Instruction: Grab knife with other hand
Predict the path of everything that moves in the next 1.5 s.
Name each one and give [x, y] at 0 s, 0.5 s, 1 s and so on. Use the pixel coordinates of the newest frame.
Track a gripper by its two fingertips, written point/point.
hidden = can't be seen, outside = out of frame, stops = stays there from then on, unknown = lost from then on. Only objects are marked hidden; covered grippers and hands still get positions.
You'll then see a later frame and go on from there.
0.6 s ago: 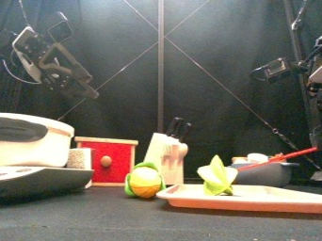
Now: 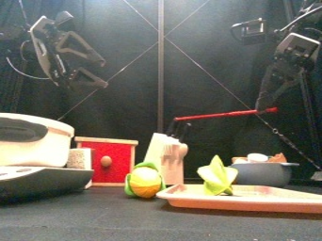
red plastic knife: [227, 114] [203, 93] [197, 88] [196, 88]
left gripper: [104, 64]/[107, 85] [138, 70]/[133, 94] [155, 73]/[148, 96] [164, 75]/[159, 95]
right gripper: [258, 113]/[257, 110] [236, 96]/[234, 93] [230, 92]/[229, 89] [229, 92]/[228, 89]

